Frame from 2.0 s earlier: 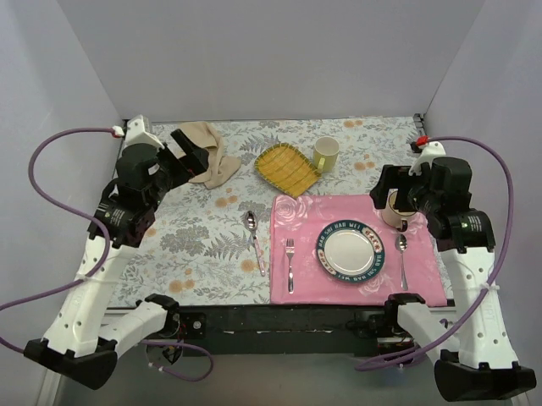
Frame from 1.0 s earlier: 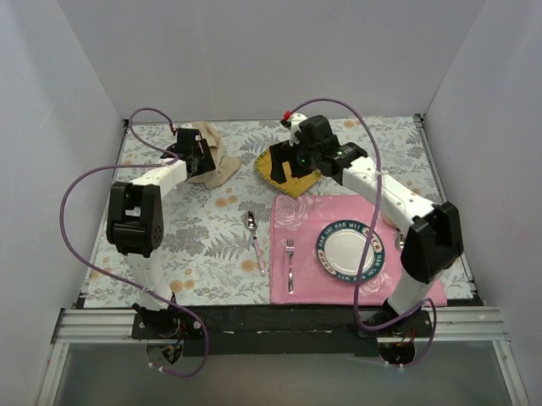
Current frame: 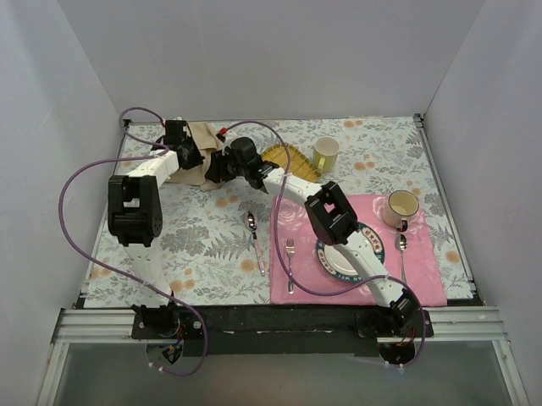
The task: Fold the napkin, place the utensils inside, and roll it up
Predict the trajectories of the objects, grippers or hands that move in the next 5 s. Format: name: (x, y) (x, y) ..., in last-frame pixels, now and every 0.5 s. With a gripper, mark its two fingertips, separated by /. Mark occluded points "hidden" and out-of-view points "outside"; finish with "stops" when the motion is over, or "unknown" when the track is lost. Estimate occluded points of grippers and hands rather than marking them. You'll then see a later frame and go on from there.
beige cloth napkin: (196, 156) (186, 169) (184, 195) (193, 207) (198, 211) (200, 212) (199, 212) (194, 205) (169, 178) (164, 176) (163, 176)
robot's left gripper: (200, 162)/(202, 161) (146, 158)/(147, 157) (125, 197)/(126, 196) (131, 254)/(140, 234) (165, 208)/(186, 190) (187, 195)/(210, 192) (190, 194)/(199, 193) (159, 163)/(161, 162) (118, 124)/(123, 121) (164, 170)/(188, 162) (181, 193)/(205, 188)
robot's right gripper: (207, 175)/(215, 172) (216, 178)/(216, 178) (210, 154)/(210, 154) (223, 162)/(223, 162) (226, 155)/(245, 151) (251, 183)/(270, 173) (249, 179)/(257, 174) (241, 155)/(241, 155) (225, 112)/(225, 112) (225, 181)/(239, 175) (222, 184)/(238, 180)

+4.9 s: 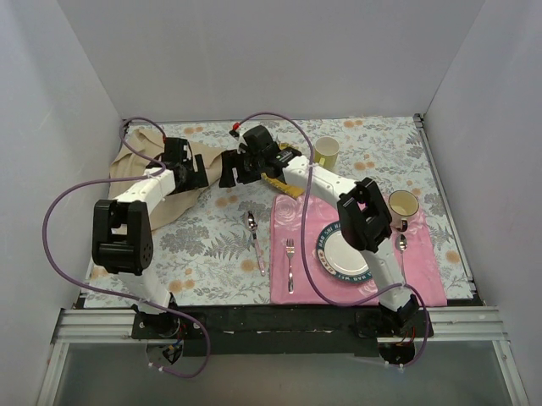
beige cloth napkin: (163, 176) (163, 176) (168, 186) (167, 190) (169, 190) (171, 189) (176, 184) (181, 180) (181, 181) stops
robot's left gripper: (180, 190)/(204, 185) (194, 201)/(197, 200) (187, 202)/(188, 201) (190, 218)/(192, 217) (190, 218)/(191, 217) (189, 224)/(190, 223) (194, 211)/(195, 210) (182, 170)/(184, 169) (185, 181)/(197, 177) (195, 216)/(211, 208) (191, 215)/(208, 208)
robot's right gripper: (221, 185)/(237, 180) (225, 174)/(241, 173) (221, 185)/(237, 182) (219, 210)/(235, 202) (215, 193)/(229, 192) (208, 166)/(208, 166) (229, 142)/(243, 151) (218, 174)/(238, 169) (227, 207)/(246, 199) (240, 201)/(258, 194) (216, 228)/(232, 221)

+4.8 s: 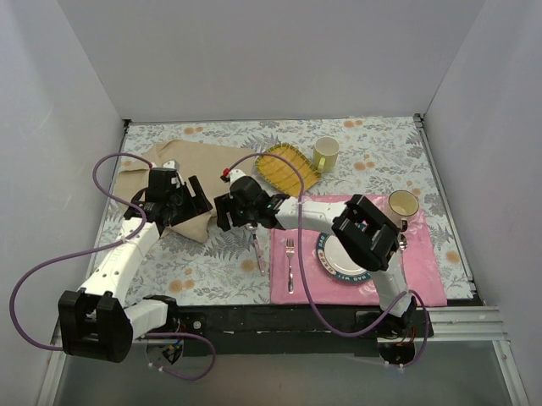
beige cloth napkin: (185, 183) (185, 183) (185, 183) (188, 204) (199, 209) (201, 211) (202, 212) (201, 211) (195, 204) (189, 199) (188, 199)
robot's left gripper: (191, 214)/(211, 205) (188, 212)/(204, 203) (180, 207)/(198, 196) (175, 195)/(198, 182) (166, 198)/(186, 180) (169, 194)/(189, 179) (166, 184)/(188, 175) (171, 178)/(179, 175) (148, 156)/(149, 155) (137, 162)/(160, 150) (163, 180)/(183, 165)
robot's right gripper: (219, 222)/(237, 214) (207, 217)/(224, 213) (211, 210)/(211, 210) (214, 227)/(214, 227) (231, 241)/(231, 241) (231, 234)/(243, 225) (225, 194)/(240, 188) (231, 199)/(240, 195) (227, 194)/(232, 192) (217, 170)/(221, 168) (212, 177)/(225, 172)

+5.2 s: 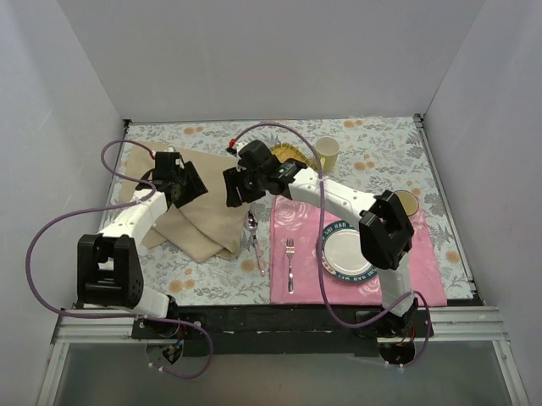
beige cloth napkin: (188, 199) (190, 197) (189, 189) (183, 181) (183, 181) (183, 181) (180, 186) (174, 195) stops
robot's left gripper: (191, 197)/(205, 189) (210, 201)/(215, 197) (218, 173)/(223, 169) (193, 181)/(213, 168) (151, 240)/(165, 216) (152, 252)/(163, 232) (145, 252)/(148, 245) (107, 253)/(114, 235) (161, 233)/(174, 216) (221, 238)/(240, 237) (221, 233)/(235, 236)
robot's right gripper: (228, 203)/(242, 197) (260, 206)/(273, 201) (271, 208)/(285, 204) (264, 218)/(283, 211) (241, 220)/(260, 220) (238, 216)/(257, 216) (244, 210)/(262, 211) (249, 213)/(266, 213) (269, 217)/(286, 215) (291, 217)/(308, 215) (298, 218)/(315, 216)

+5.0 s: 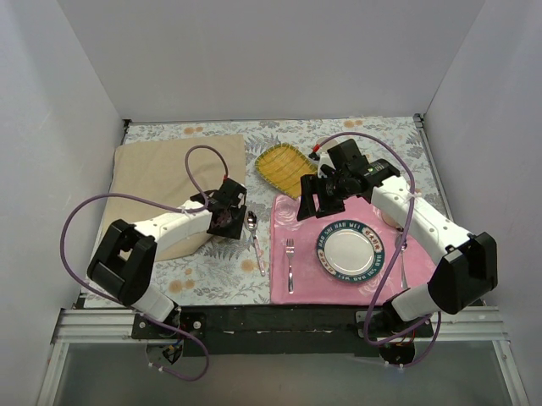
beige cloth napkin: (174, 195) (174, 198) (177, 204) (181, 209) stops
robot's left gripper: (221, 233)/(235, 236) (229, 236)/(230, 236) (249, 248)/(250, 247) (237, 242)/(256, 236) (215, 185)/(219, 182) (235, 176)/(236, 176) (230, 174)/(231, 173) (221, 169)/(225, 166) (168, 212)/(177, 202) (161, 236)/(164, 231) (153, 244)/(156, 239)
robot's right gripper: (298, 218)/(315, 216) (298, 219)/(315, 217) (296, 219)/(313, 217) (296, 225)/(313, 223) (269, 216)/(286, 214) (272, 217)/(287, 215) (273, 217)/(289, 215) (275, 219)/(291, 216) (280, 226)/(295, 222) (280, 233)/(295, 227) (281, 232)/(296, 227)

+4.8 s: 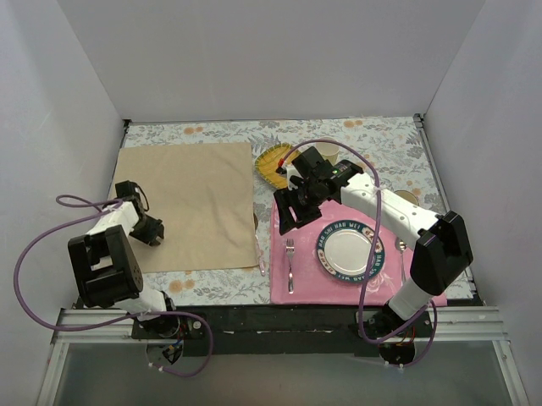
robot's left gripper: (157, 243)/(160, 238) (147, 244)/(150, 239) (187, 231)/(200, 219) (164, 256)/(175, 229) (111, 266)/(117, 242) (97, 274)/(102, 254) (97, 272)/(101, 252) (94, 272)/(96, 260) (96, 264)/(97, 261) (83, 264)/(84, 262) (95, 240)/(96, 239)
robot's right gripper: (281, 232)/(296, 227) (281, 233)/(296, 227) (282, 237)/(297, 231) (284, 239)/(299, 232) (287, 247)/(302, 240) (288, 256)/(302, 249) stops

